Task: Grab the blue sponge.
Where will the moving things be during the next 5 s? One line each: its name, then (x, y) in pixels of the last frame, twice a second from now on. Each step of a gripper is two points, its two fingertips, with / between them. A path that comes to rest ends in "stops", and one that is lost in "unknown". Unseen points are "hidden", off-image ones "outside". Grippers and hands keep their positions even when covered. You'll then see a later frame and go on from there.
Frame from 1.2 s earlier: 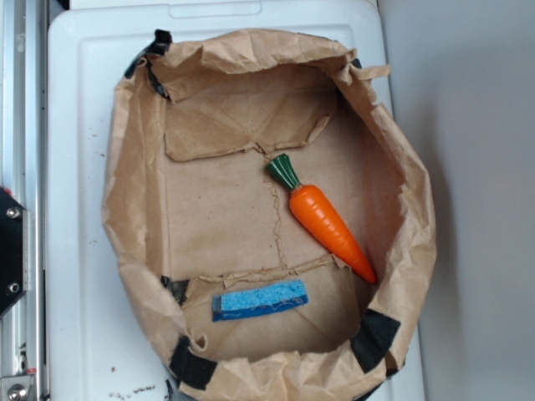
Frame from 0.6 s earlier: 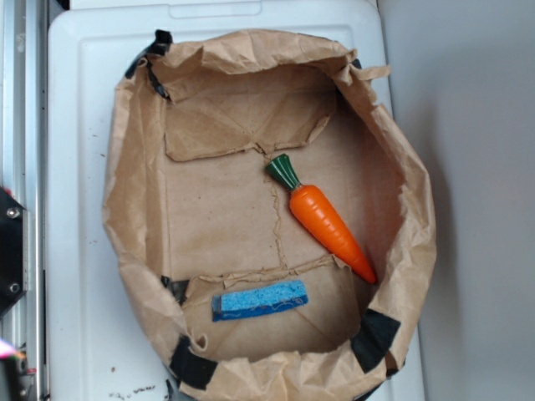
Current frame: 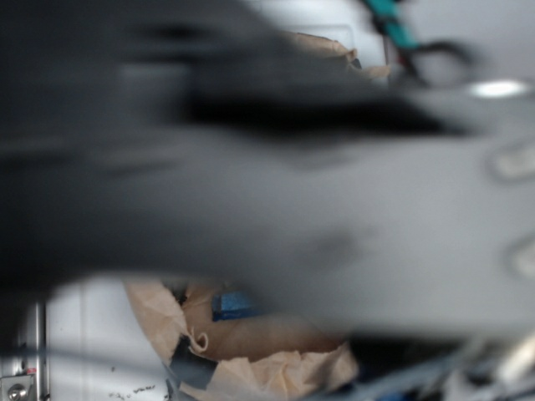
blue sponge: (260, 300) (260, 300) (260, 300) (260, 300) (260, 300) (257, 300) (259, 308) (270, 326) stops
robot's right gripper: (303, 233)/(335, 352) (307, 170)/(328, 266) (277, 165)/(293, 257) (239, 162)/(249, 244) (279, 213)/(298, 292) (246, 249)/(257, 322) (254, 252)/(260, 292) (289, 187)/(296, 212) (256, 97)/(268, 135) (251, 154)/(268, 228) (250, 212)/(268, 292)

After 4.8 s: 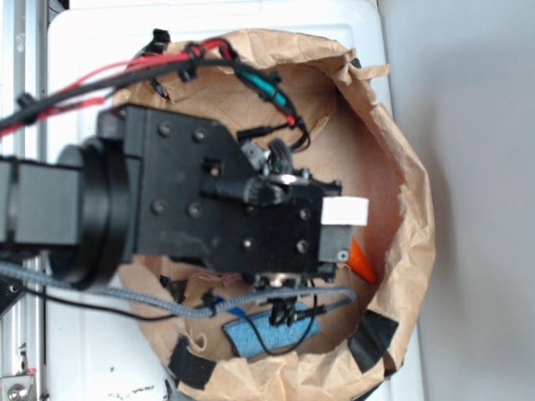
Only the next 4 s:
blue sponge: (272, 330) (272, 330) (275, 335) (272, 338) (263, 347) (272, 349) (274, 347) (264, 278) (278, 192)
robot's right gripper: (250, 186)/(267, 265) (254, 248)/(273, 330) (269, 261)/(289, 335) (263, 270)/(281, 343) (263, 292)/(283, 367) (267, 312)/(288, 389) (268, 323)/(281, 387) (279, 265)/(291, 304) (300, 165)/(318, 209)

